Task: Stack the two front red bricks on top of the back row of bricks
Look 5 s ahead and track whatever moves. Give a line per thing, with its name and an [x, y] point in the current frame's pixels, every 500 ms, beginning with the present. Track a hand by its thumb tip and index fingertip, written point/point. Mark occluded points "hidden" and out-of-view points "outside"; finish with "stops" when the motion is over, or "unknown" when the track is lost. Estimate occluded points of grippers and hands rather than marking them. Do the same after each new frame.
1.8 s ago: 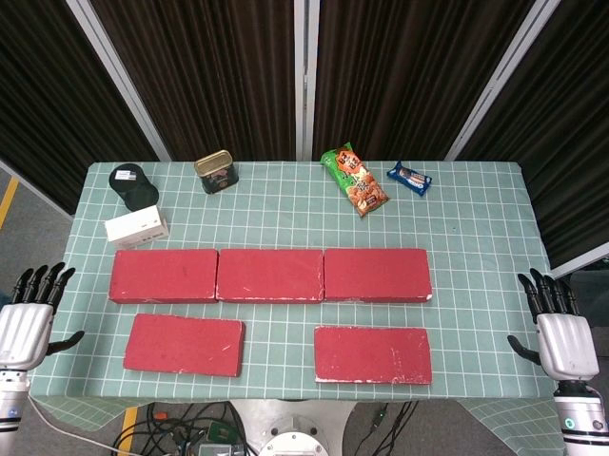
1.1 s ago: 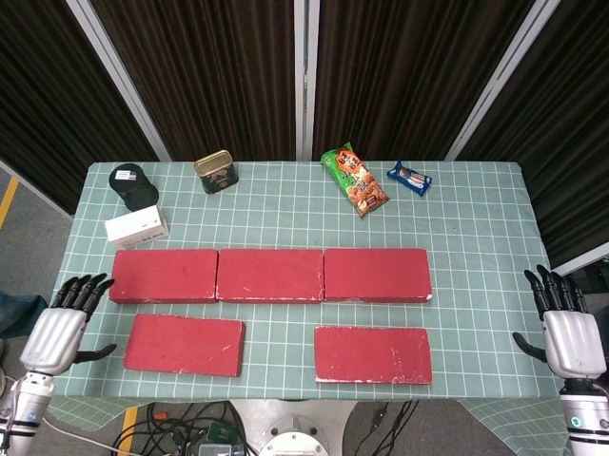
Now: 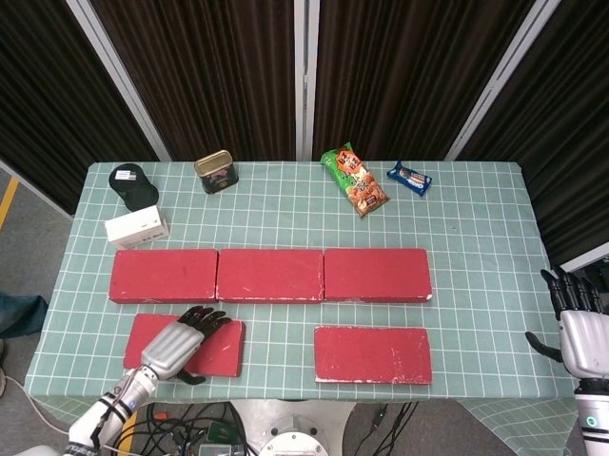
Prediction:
red brick: [185, 345] [183, 344] [185, 341] [190, 316] [198, 279] [206, 272] stops
left robot hand: [205, 379]/[230, 320] [200, 377]/[223, 315] [198, 374]/[221, 309] [203, 348]/[225, 283] [212, 308]/[230, 245] [221, 298]/[240, 238] [224, 297]/[243, 239] stops
right robot hand: [527, 333]/[541, 271] [526, 332]/[542, 270] [527, 330]/[544, 269] [531, 328]/[550, 268] [534, 326]/[555, 267] stops

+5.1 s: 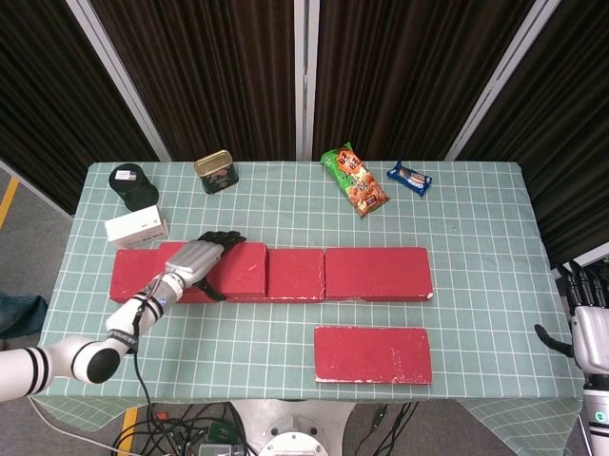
red brick: [372, 355] [372, 355] [372, 355] [372, 355] [371, 354] [370, 352] [366, 324] [352, 277] [335, 268] [327, 269] [323, 270]
left robot hand: [226, 298]/[246, 238] [193, 294]/[209, 230] [105, 327]/[99, 258] [87, 338]/[75, 270] [80, 338]/[67, 271] [80, 340]/[66, 273] stops
right robot hand: [535, 325]/[558, 267] [521, 340]/[535, 276] [456, 382]/[439, 313] [409, 396]/[384, 333] [393, 387]/[369, 325] [386, 383]/[364, 320] [386, 356]/[364, 293] [374, 306]/[349, 247] [356, 295]/[329, 237] [347, 294]/[321, 239] [342, 295]/[317, 240]

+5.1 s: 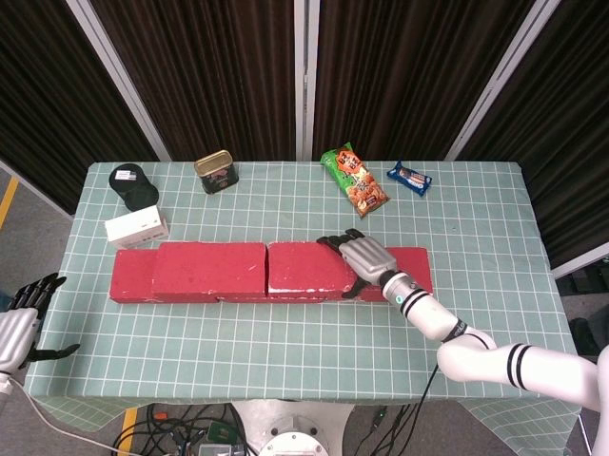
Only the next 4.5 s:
right robot hand: [342, 295]/[317, 240] [339, 295]/[314, 241] [338, 296]/[312, 241] [337, 296]/[311, 239] [342, 296]/[317, 237] [366, 298]/[344, 232] [404, 287]/[391, 221] [383, 282]/[369, 221] [375, 283]/[360, 223] [425, 294]/[415, 229]

